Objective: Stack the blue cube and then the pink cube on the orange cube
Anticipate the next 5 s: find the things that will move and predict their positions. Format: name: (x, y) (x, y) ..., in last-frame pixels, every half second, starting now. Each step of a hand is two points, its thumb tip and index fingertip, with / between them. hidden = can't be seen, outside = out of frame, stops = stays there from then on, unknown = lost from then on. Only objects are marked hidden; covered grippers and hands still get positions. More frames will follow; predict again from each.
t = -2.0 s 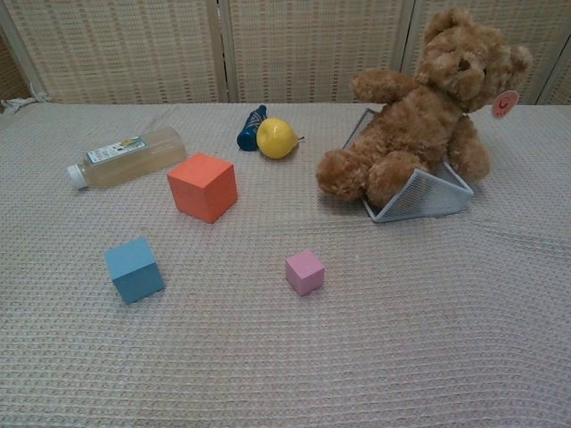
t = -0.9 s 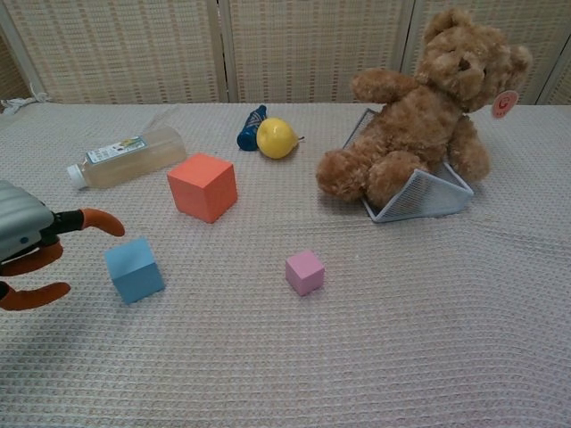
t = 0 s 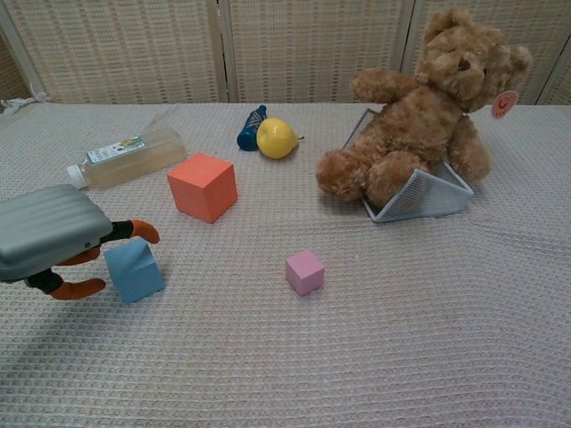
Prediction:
blue cube: (135, 270) (151, 271) (141, 207) (168, 153) (203, 151) (203, 154) (197, 156) (198, 157) (198, 157) (200, 157) (203, 155)
robot hand: (105, 284)/(157, 241) (128, 282)/(167, 247) (120, 217)/(152, 179) (153, 160)/(179, 128) (192, 157)/(214, 127) (193, 160)/(214, 132) (185, 161)/(207, 133) (186, 160)/(211, 132) (188, 164)/(215, 133) (196, 168)/(224, 134) (204, 167)/(232, 131)

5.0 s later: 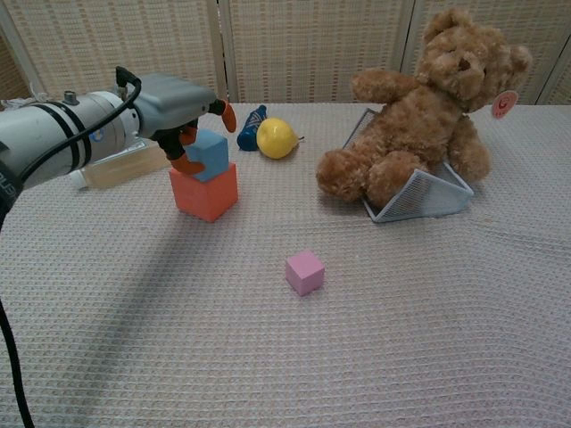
pink cube: (305, 272) (305, 272) (305, 272) (305, 272) (306, 272) (305, 273) (299, 282) (287, 266) (196, 174) (182, 127) (197, 124)
robot hand: (204, 167)/(232, 131) (203, 173)/(234, 135) (178, 268)/(227, 224) (219, 298)/(271, 254) (261, 299)/(308, 257) (279, 289)/(323, 248) (283, 288)/(309, 263) (274, 272)/(293, 247) (184, 182)/(200, 155) (170, 134)/(186, 108) (186, 129)/(202, 106)

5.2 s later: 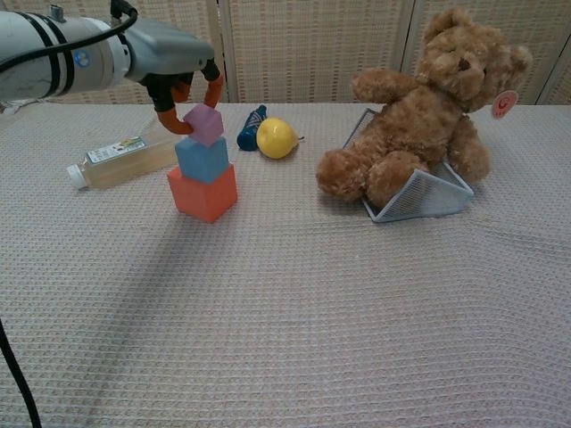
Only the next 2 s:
robot hand: (193, 128)/(209, 106) (188, 131)/(205, 110) (185, 131)/(204, 112) (184, 131)/(208, 112) (147, 142)/(182, 111)

